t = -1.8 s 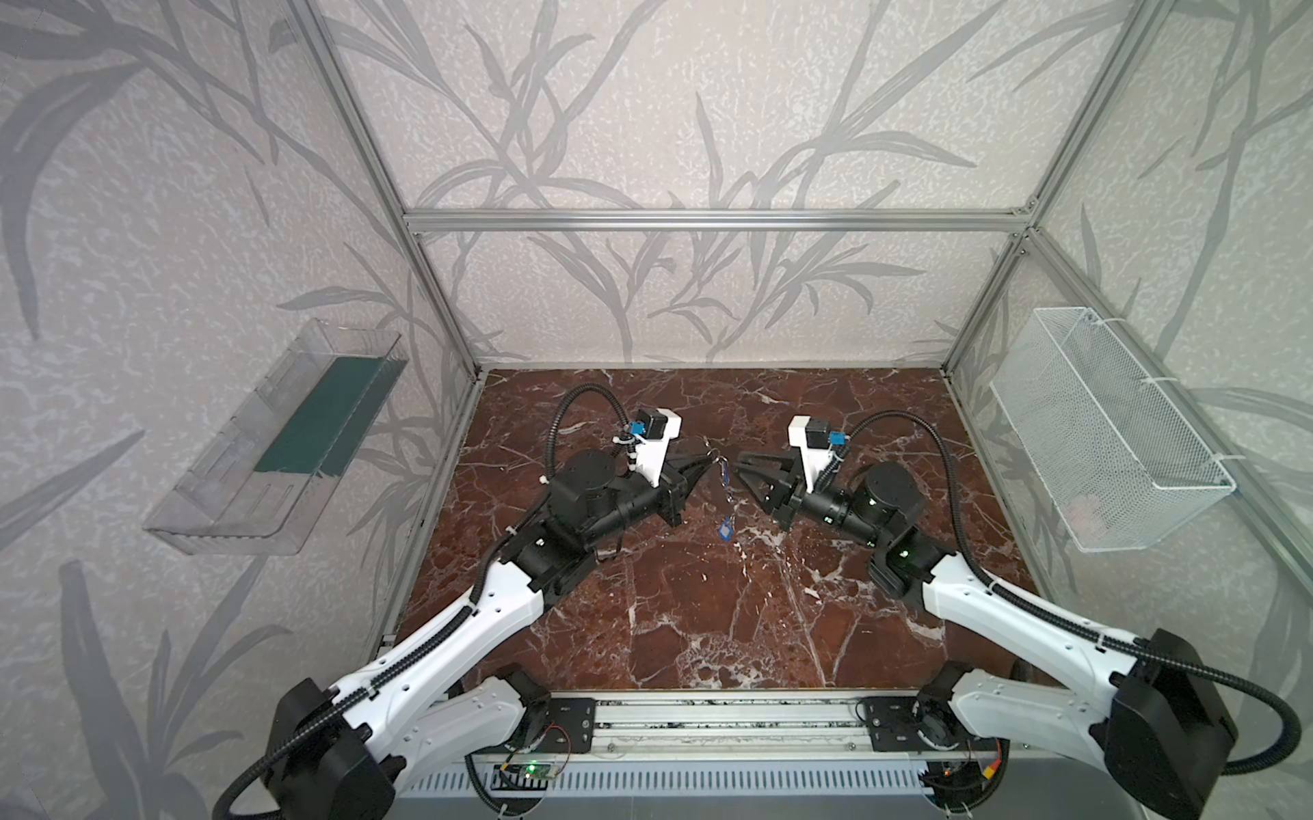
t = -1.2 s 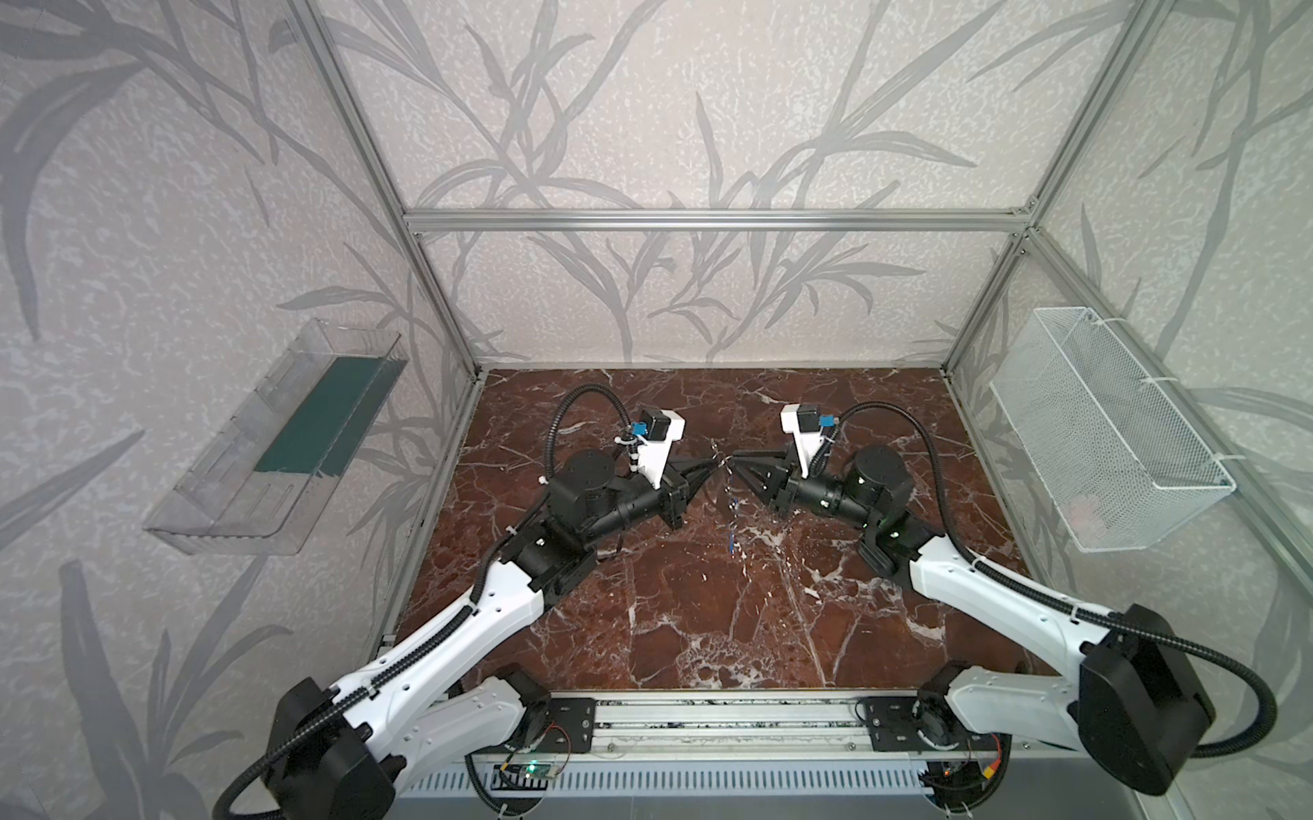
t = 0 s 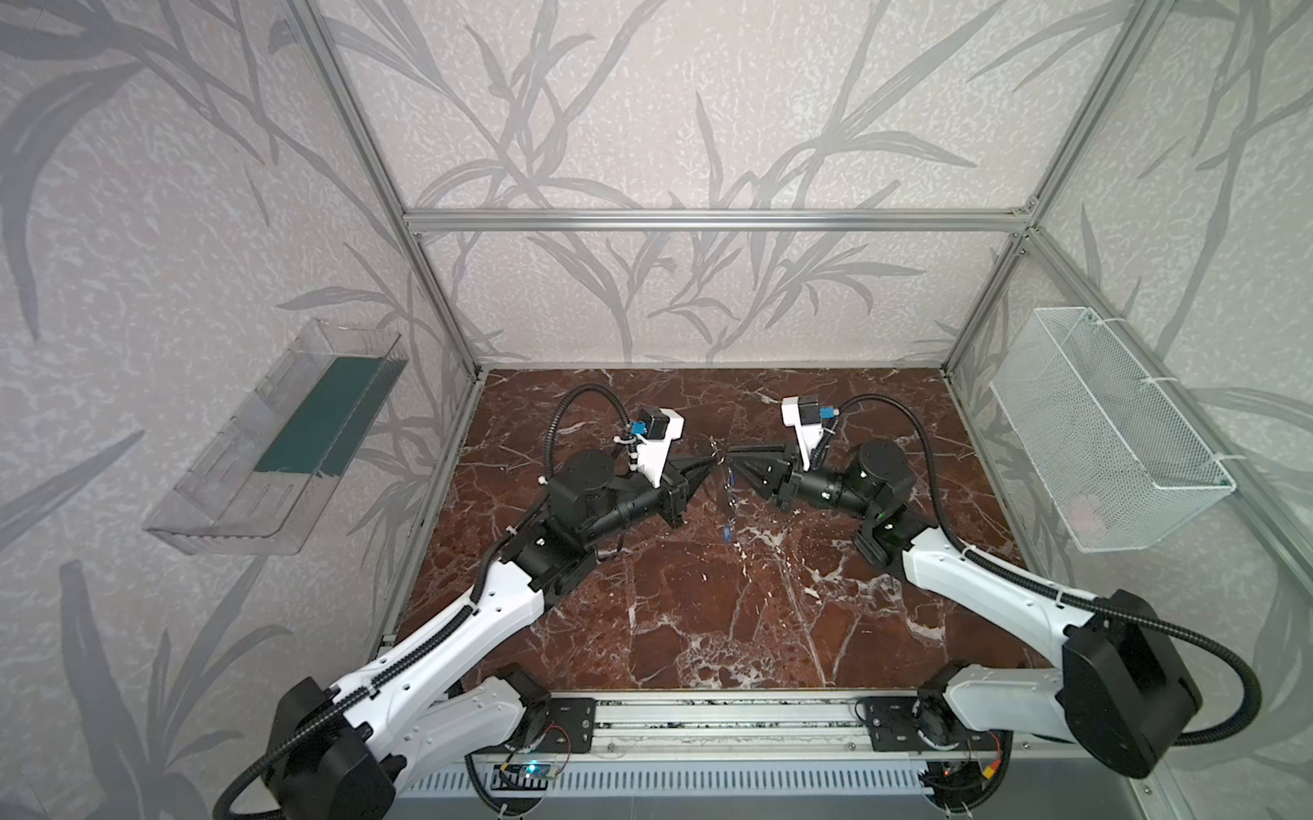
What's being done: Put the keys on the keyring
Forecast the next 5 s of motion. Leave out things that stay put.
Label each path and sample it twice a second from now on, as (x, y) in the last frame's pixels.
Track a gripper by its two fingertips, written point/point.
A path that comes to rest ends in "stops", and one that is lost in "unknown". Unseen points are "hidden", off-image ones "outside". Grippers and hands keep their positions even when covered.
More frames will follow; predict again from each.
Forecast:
left gripper: (718, 457)/(718, 461) (718, 459)/(718, 463) (720, 459)/(720, 463) (704, 457)/(702, 467) (716, 476)/(714, 483) (724, 484)/(722, 490) (729, 484)/(727, 490) (730, 484)/(728, 490) (734, 482)/(732, 488) (731, 471)/(728, 478) (732, 471)/(730, 478)
right gripper: (726, 449)/(724, 459) (720, 453)/(720, 459) (724, 455)/(722, 461) (732, 469)/(732, 476) (732, 480)/(731, 485) (734, 476)/(733, 482) (734, 483)/(734, 487) (734, 484)/(734, 488) (740, 484)/(740, 488) stops

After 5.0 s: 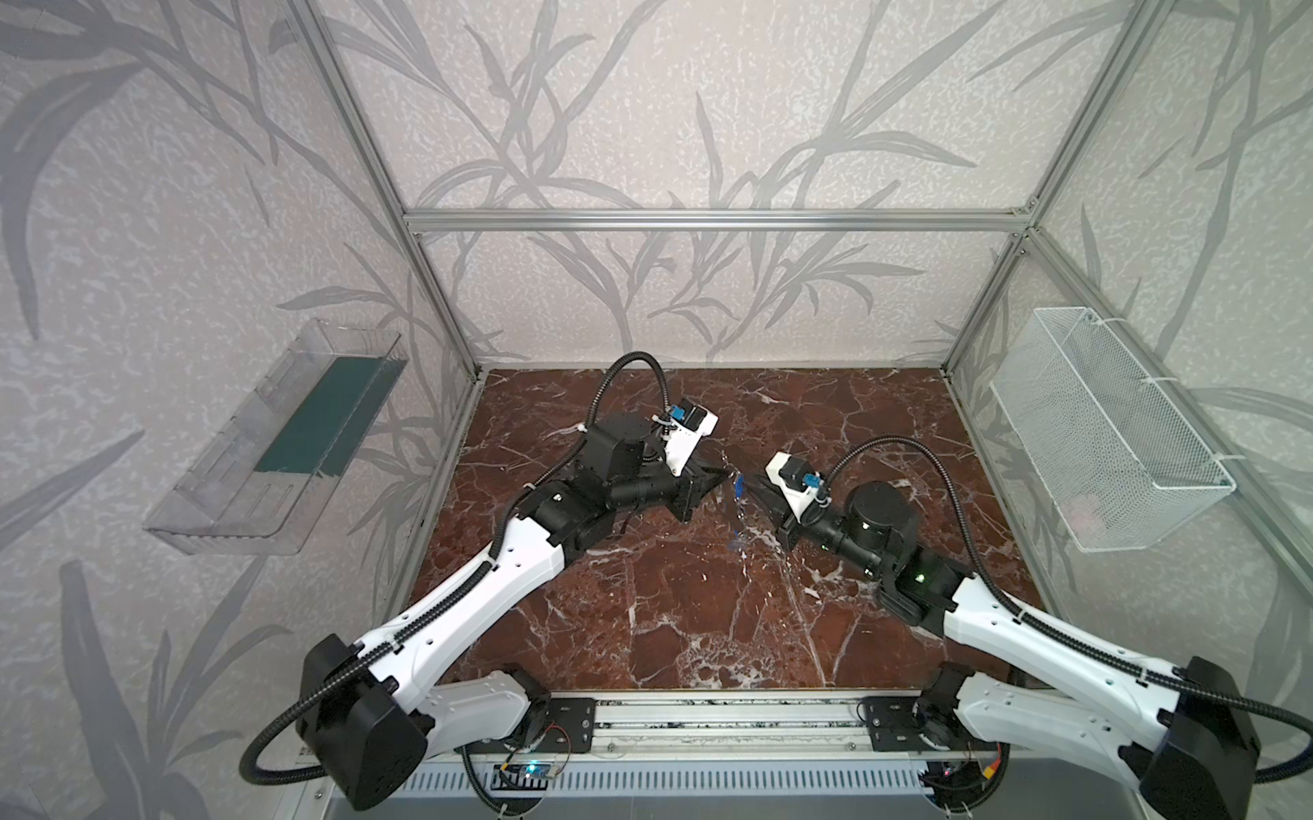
right gripper: (747, 482)/(747, 488) (739, 478)/(739, 484) (739, 476)/(739, 482) (737, 474)/(736, 480) (742, 481)/(740, 489) (765, 462)/(759, 474) (750, 443)/(748, 453) stops

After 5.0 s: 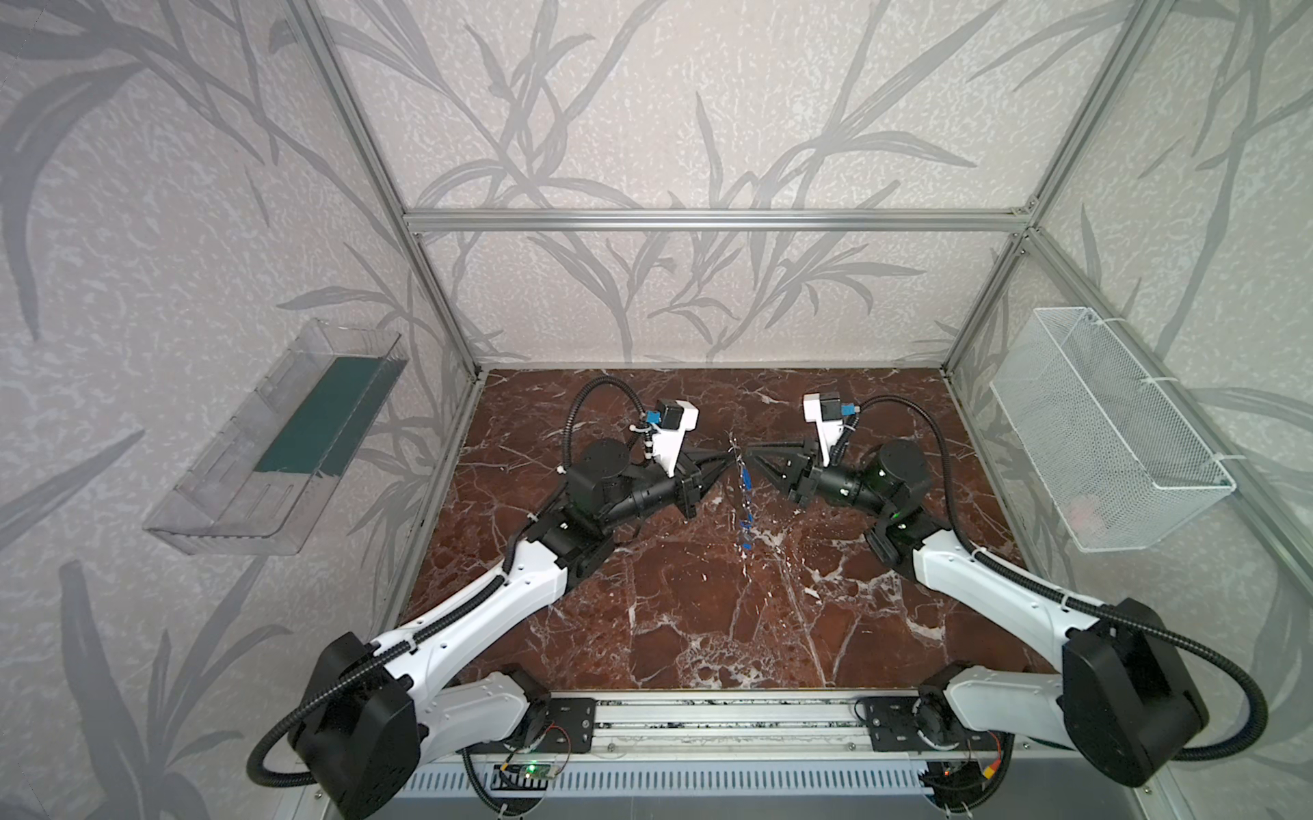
metal keyring holder with blue tags: (741, 492) (743, 494) (739, 492) (746, 495) (746, 500) (732, 515) stops
left gripper: (734, 453)/(734, 457) (736, 453)/(736, 457) (734, 451)/(734, 455) (737, 454)/(736, 458) (732, 460)/(730, 467) (726, 474)/(724, 480) (720, 469)/(718, 476) (722, 476)/(720, 482) stops
right gripper: (743, 447)/(743, 453) (741, 453)/(741, 457) (739, 451)/(739, 457) (747, 458)/(747, 463) (747, 466)/(747, 471) (736, 478)/(736, 484) stops

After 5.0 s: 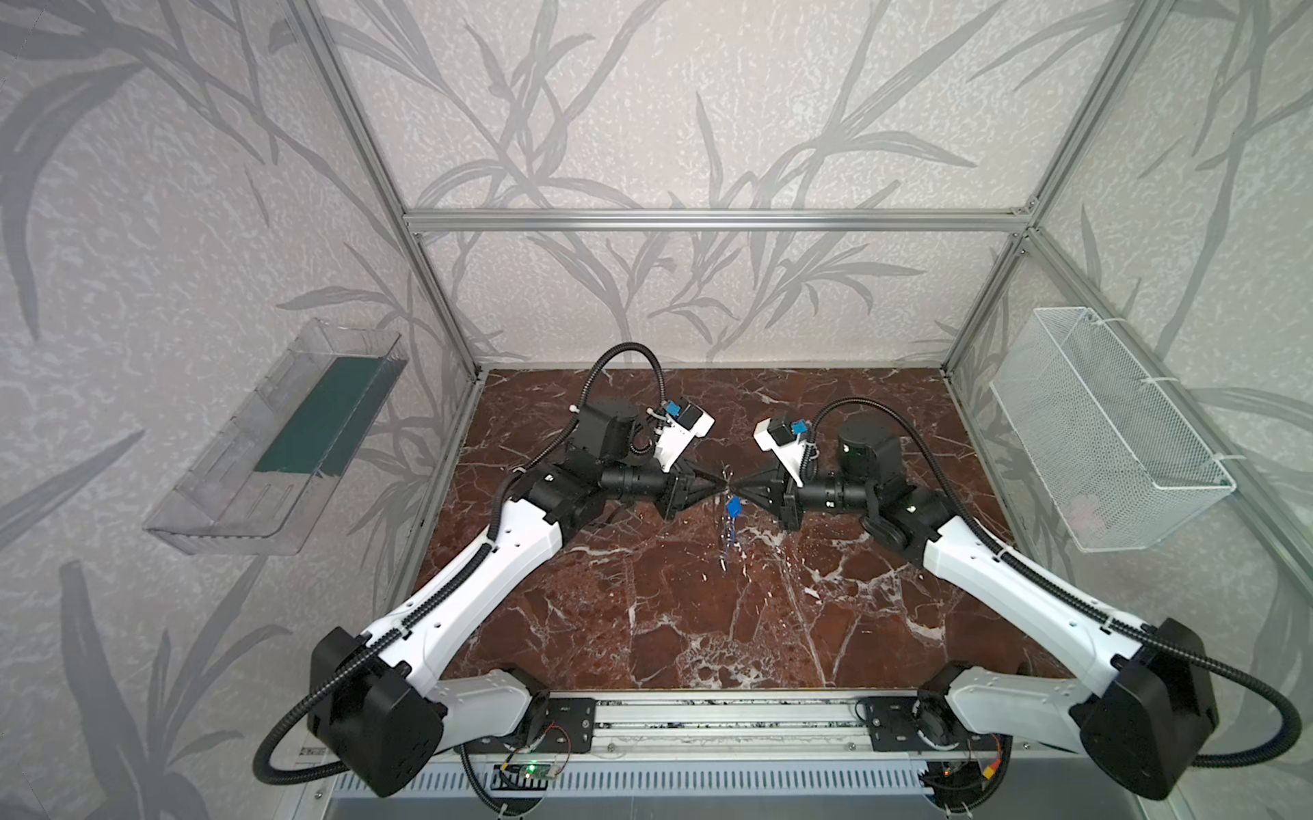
metal keyring holder with blue tags: (728, 519) (728, 517) (733, 500) (738, 483) (735, 478) (723, 470) (724, 465) (741, 464) stops
left gripper: (724, 484)/(722, 488) (726, 484)/(724, 488) (730, 464)/(729, 469) (735, 444)/(734, 450) (739, 433)/(736, 439) stops
right gripper: (730, 484)/(730, 490) (730, 484)/(730, 488) (737, 470)/(735, 478) (744, 456)/(740, 468) (747, 451)/(741, 461) (739, 458)/(733, 467) (742, 458)/(737, 466) (756, 439)/(754, 448) (756, 422)/(754, 430) (761, 413)/(758, 421) (748, 420)/(746, 429)

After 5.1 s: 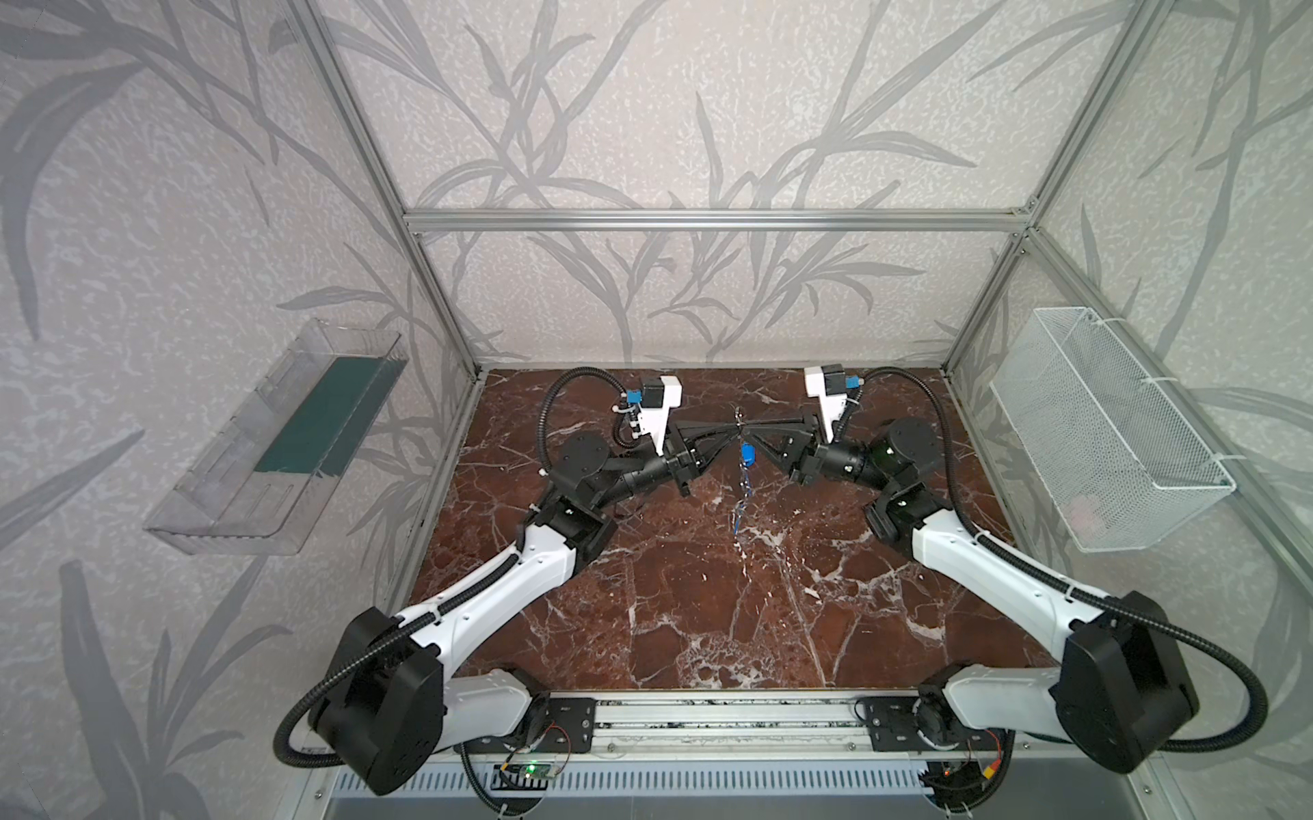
metal keyring holder with blue tags: (741, 467) (730, 471) (747, 469) (743, 479) (740, 491) (732, 499) (731, 507) (732, 482) (737, 462) (742, 467) (745, 474)
left gripper: (739, 426)/(736, 433) (734, 426)/(732, 433) (736, 430)/(734, 437) (729, 449)/(727, 455) (731, 461)/(729, 466) (732, 463)/(730, 468) (731, 464)/(731, 468) (734, 438)/(732, 444) (734, 423)/(733, 428) (739, 425)/(737, 432) (743, 430)/(741, 437)
right gripper: (745, 422)/(743, 430) (741, 424)/(741, 430) (751, 428)/(751, 435) (746, 440)/(746, 446) (742, 453)/(742, 459) (734, 461)/(734, 468) (734, 462)/(734, 469) (751, 447)/(749, 459) (760, 439)/(757, 453) stops

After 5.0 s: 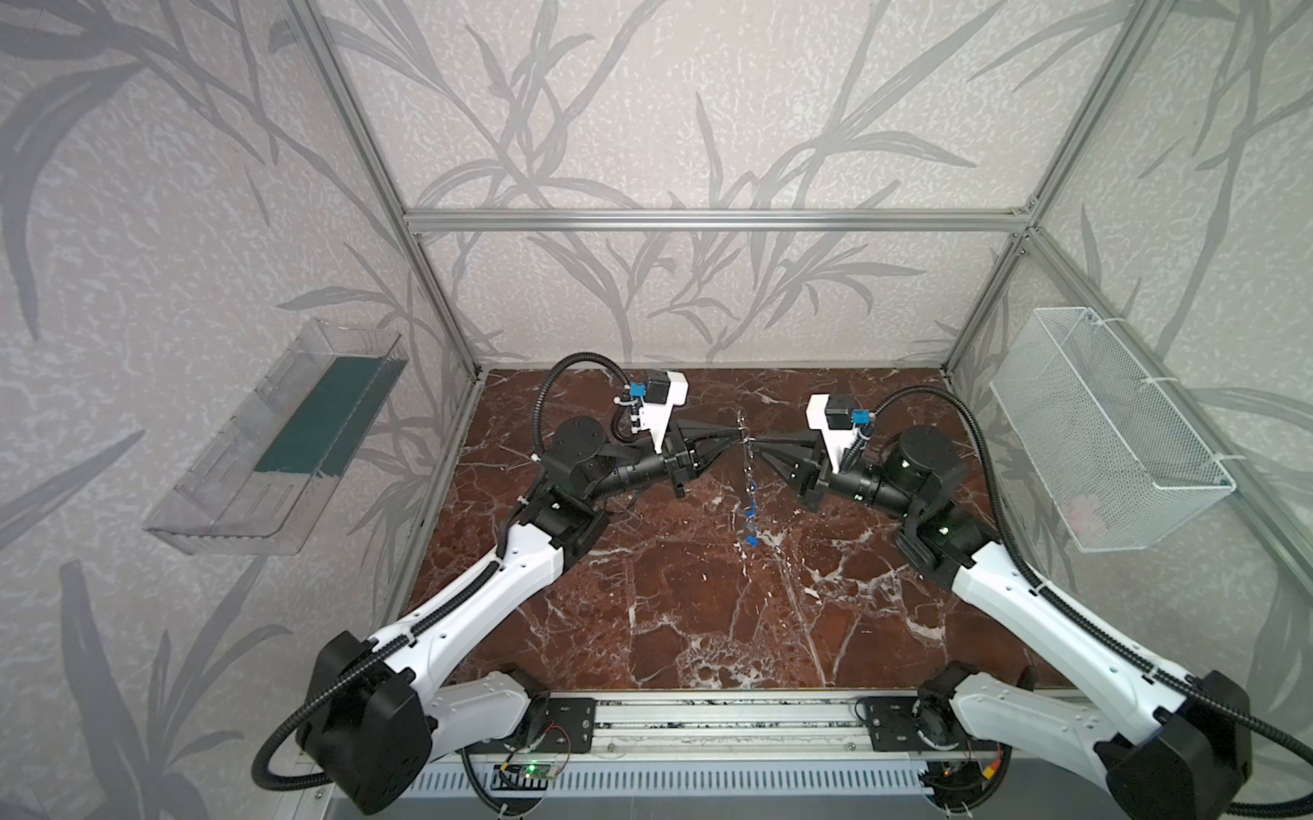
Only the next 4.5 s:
metal keyring holder with blue tags: (745, 474) (728, 465) (714, 459) (720, 463) (731, 464) stops

